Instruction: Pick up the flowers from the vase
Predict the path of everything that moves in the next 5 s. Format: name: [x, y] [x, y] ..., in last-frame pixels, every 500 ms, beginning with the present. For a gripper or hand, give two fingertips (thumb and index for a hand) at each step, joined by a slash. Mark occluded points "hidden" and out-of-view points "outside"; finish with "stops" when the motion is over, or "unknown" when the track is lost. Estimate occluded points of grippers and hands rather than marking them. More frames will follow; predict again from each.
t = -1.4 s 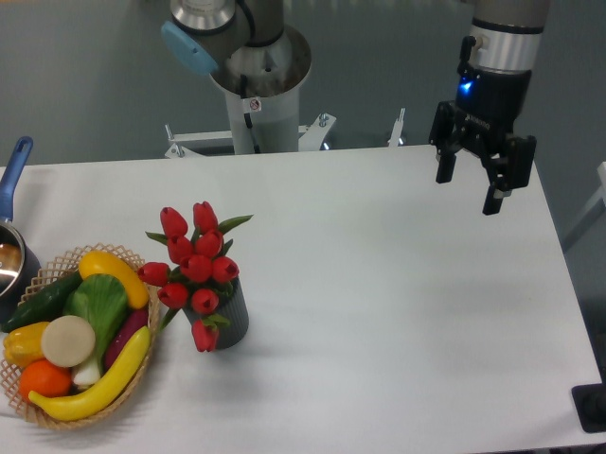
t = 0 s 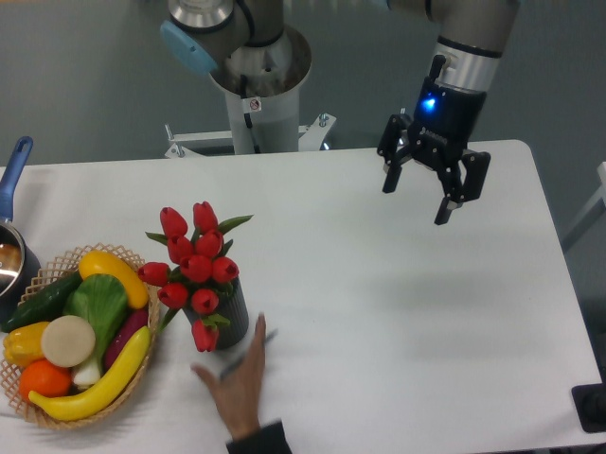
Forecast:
red tulip bouquet: [195, 270] [220, 285] [234, 293] [233, 294] [233, 294] [233, 294] [233, 294] [233, 294] [231, 293] [226, 290] [224, 289]
dark grey ribbed vase: [217, 305] [233, 314] [242, 320] stops
human hand: [193, 367]/[261, 315] [219, 372]/[278, 317] [233, 375]/[287, 319] outside outside outside outside outside outside outside outside
gripper: [440, 221]/[392, 192] [426, 225]/[375, 196] [396, 232]/[346, 201] [344, 257]/[295, 220] [310, 287]/[266, 246] [290, 298]/[250, 255] [270, 309]/[232, 265] [260, 320]/[225, 274] [251, 326]/[217, 280] [239, 322]/[216, 290] [235, 318]/[218, 294]

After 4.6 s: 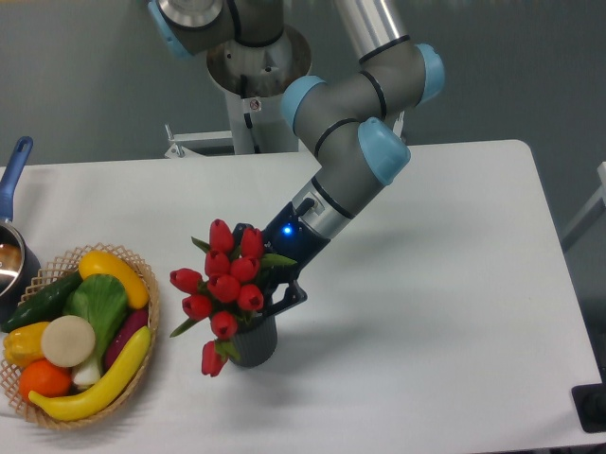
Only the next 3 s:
red tulip bouquet: [224, 289] [224, 288] [238, 282] [258, 267] [288, 245] [318, 223] [342, 206]
gripper: [237, 320]/[217, 292] [232, 316]/[215, 294] [242, 311]/[225, 290] [248, 301]/[228, 278] [255, 289]/[232, 265] [295, 266]/[268, 241] [316, 254]/[288, 228]

